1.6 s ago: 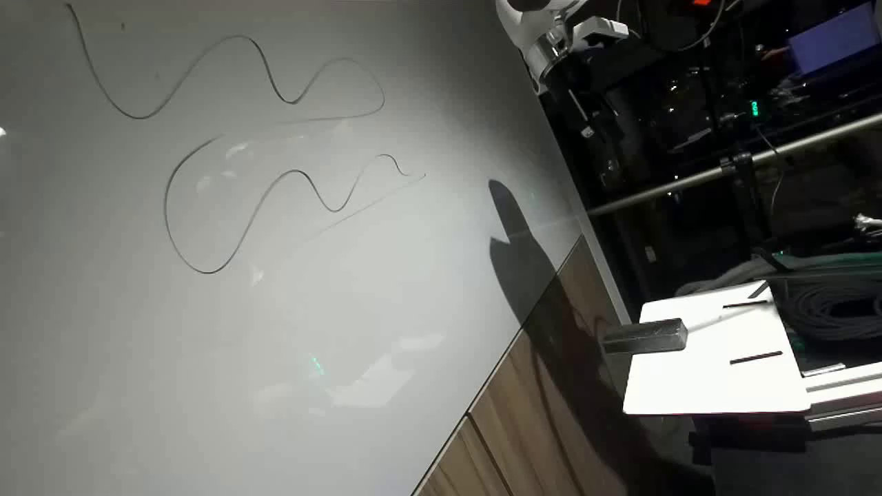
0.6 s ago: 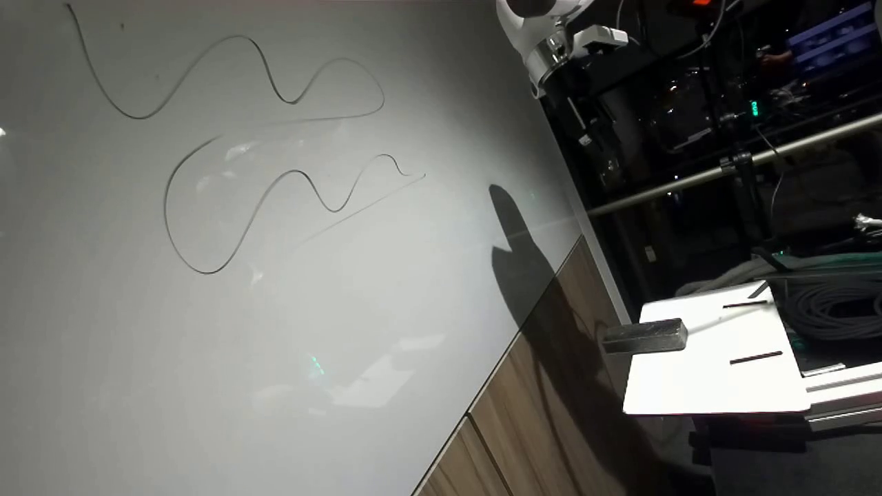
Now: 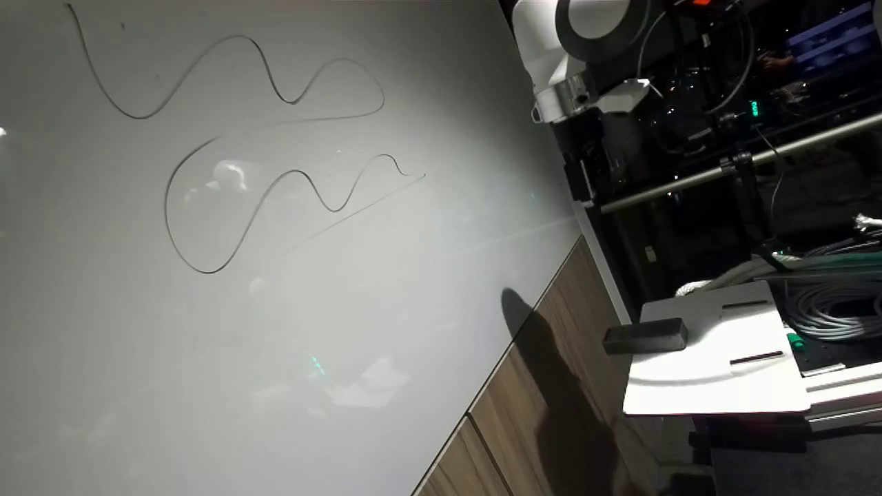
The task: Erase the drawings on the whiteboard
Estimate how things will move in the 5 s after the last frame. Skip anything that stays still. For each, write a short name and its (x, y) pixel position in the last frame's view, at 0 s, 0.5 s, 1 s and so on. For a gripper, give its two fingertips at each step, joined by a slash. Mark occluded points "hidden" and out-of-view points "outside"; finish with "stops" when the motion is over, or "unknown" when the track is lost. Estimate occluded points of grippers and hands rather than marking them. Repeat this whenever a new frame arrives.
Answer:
black whiteboard eraser: (645, 336) (645, 336) (645, 336) (645, 336) (645, 336) (645, 336) (645, 336) (645, 336) (638, 332) (597, 313) (483, 243)
gripper: (607, 197)/(596, 217) (631, 245)/(623, 271) (654, 282)/(647, 309) (659, 301)/(658, 333) (653, 307)/(651, 339) (646, 312)/(642, 343) (650, 310)/(646, 342) (656, 316)/(654, 346) (658, 325)/(657, 343) (617, 305)/(617, 324) (508, 241)/(505, 260)

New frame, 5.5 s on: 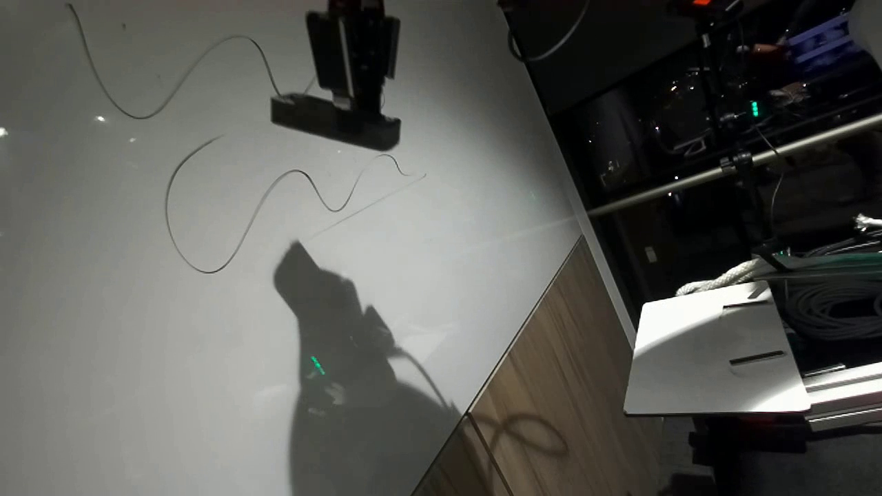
black whiteboard eraser: (336, 121) (251, 93) (166, 64) (96, 65) (106, 71) (199, 61) (328, 53) (401, 46) (434, 41) (432, 46) (405, 58)
gripper: (368, 119)/(349, 130) outside/(217, 1) (198, 61)/(167, 73) (134, 75)/(90, 89) (136, 85)/(96, 103) (239, 62)/(216, 81) (358, 46)/(342, 62) (445, 62)/(430, 73) (478, 58)/(462, 62) (433, 62)/(417, 64) (412, 81)/(396, 84)

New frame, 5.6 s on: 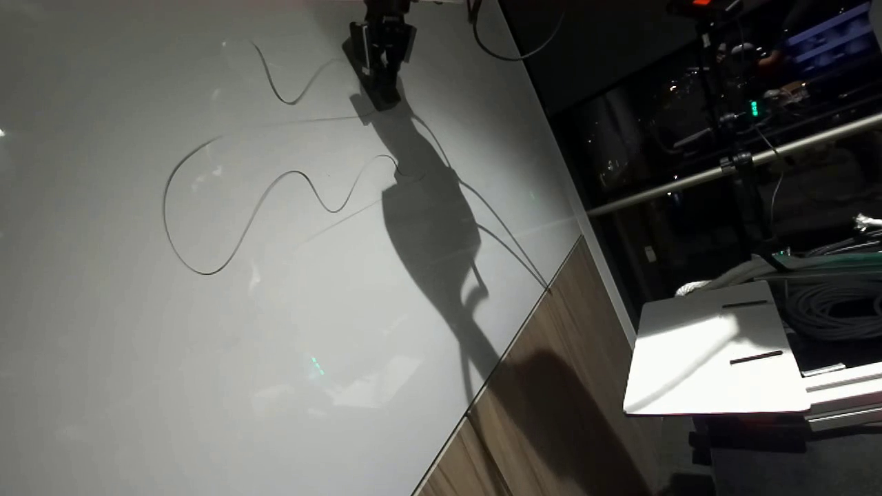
black whiteboard eraser: (372, 73) (300, 92) (207, 62) (274, 33) (367, 82) (418, 145) (411, 169) (338, 194) (222, 229) (137, 264) (175, 237)
gripper: (388, 86)/(371, 89) (327, 107)/(305, 112) (234, 85)/(202, 92) (303, 45)/(280, 53) (389, 94)/(373, 103) (442, 161)/(430, 172) (434, 170)/(422, 182) (383, 194)/(369, 207) (286, 215)/(261, 233) (158, 288)/(111, 319) (218, 237)/(185, 263)

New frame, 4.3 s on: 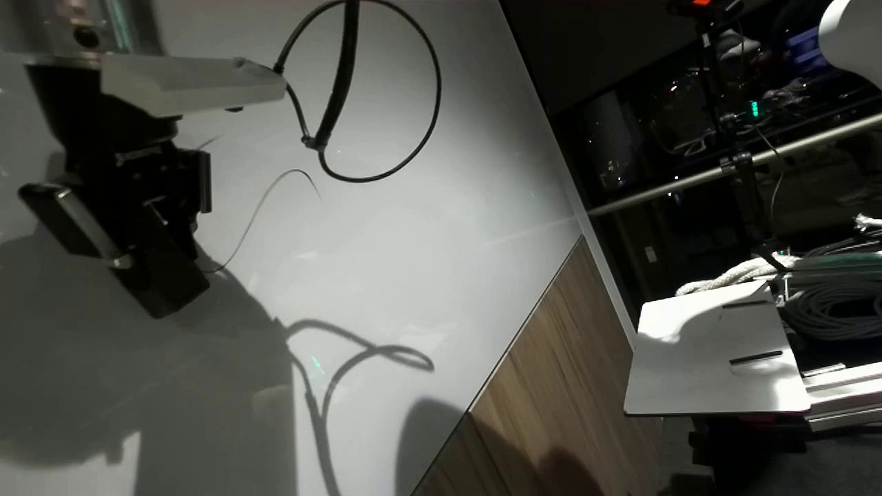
black whiteboard eraser: (136, 260) (144, 266) (236, 179) (298, 171) (361, 162) (306, 194) (243, 161) (191, 118) (198, 172) (208, 217) (209, 276)
gripper: (185, 258)/(144, 284) (192, 267)/(154, 297) (265, 181)/(239, 200) (355, 143)/(338, 158) (393, 156)/(378, 170) (331, 198)/(313, 217) (272, 154)/(253, 175) (230, 121)/(208, 142) (244, 186)/(225, 211) (252, 210)/(234, 236) (249, 274)/(232, 307)

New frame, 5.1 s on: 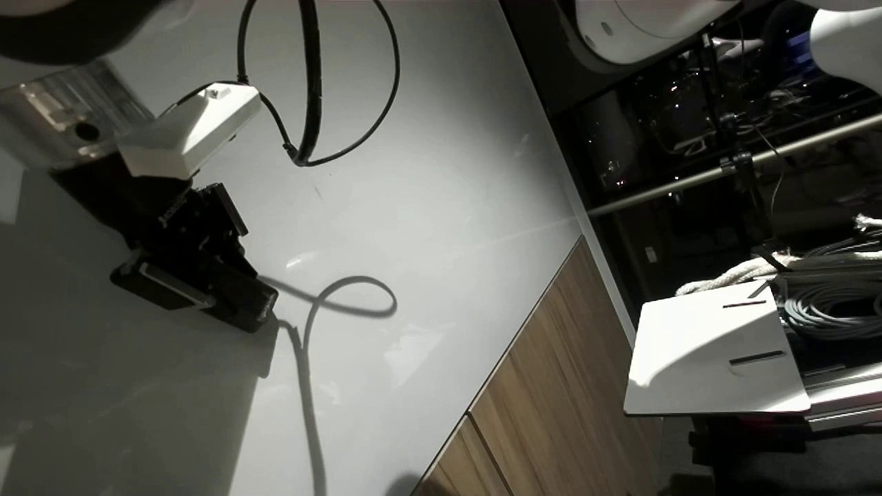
black whiteboard eraser: (209, 284) (224, 237) (254, 146) (300, 107) (337, 104) (371, 107) (405, 114) (435, 130) (465, 145) (524, 168) (622, 203)
gripper: (249, 277)/(232, 310) (260, 236)/(242, 265) (288, 146)/(271, 166) (334, 109)/(318, 123) (359, 107)/(343, 120) (407, 105)/(395, 118) (439, 112)/(431, 125) (453, 123)/(444, 138) (485, 140)/(476, 156) (551, 165)/(542, 182) (641, 195)/(635, 210)

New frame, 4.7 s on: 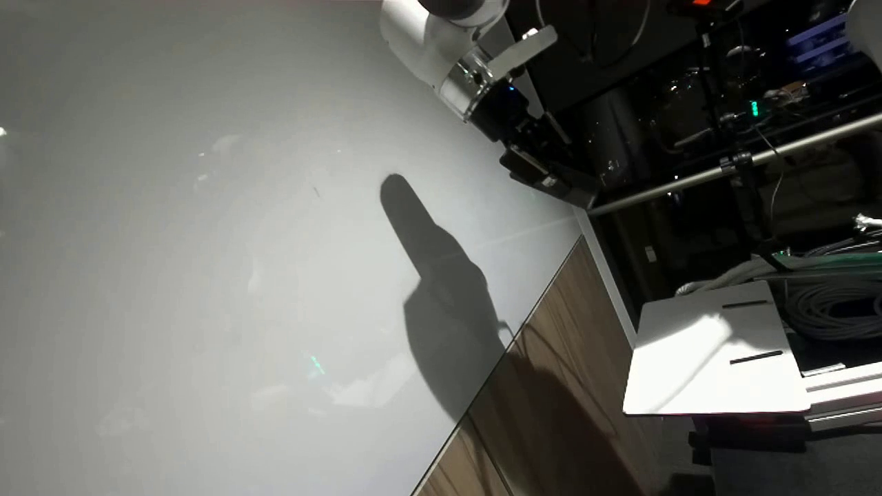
black whiteboard eraser: (550, 178) (658, 215) (645, 209) (624, 202) (634, 241) (651, 273) (665, 302) (659, 310) stops
gripper: (578, 175)/(568, 191) (677, 208)/(673, 223) (681, 217)/(685, 230) (636, 202)/(640, 213) (645, 242)/(650, 254) (675, 288)/(681, 302) (679, 298)/(685, 313) (674, 306)/(679, 322) (672, 310)/(675, 326) stops

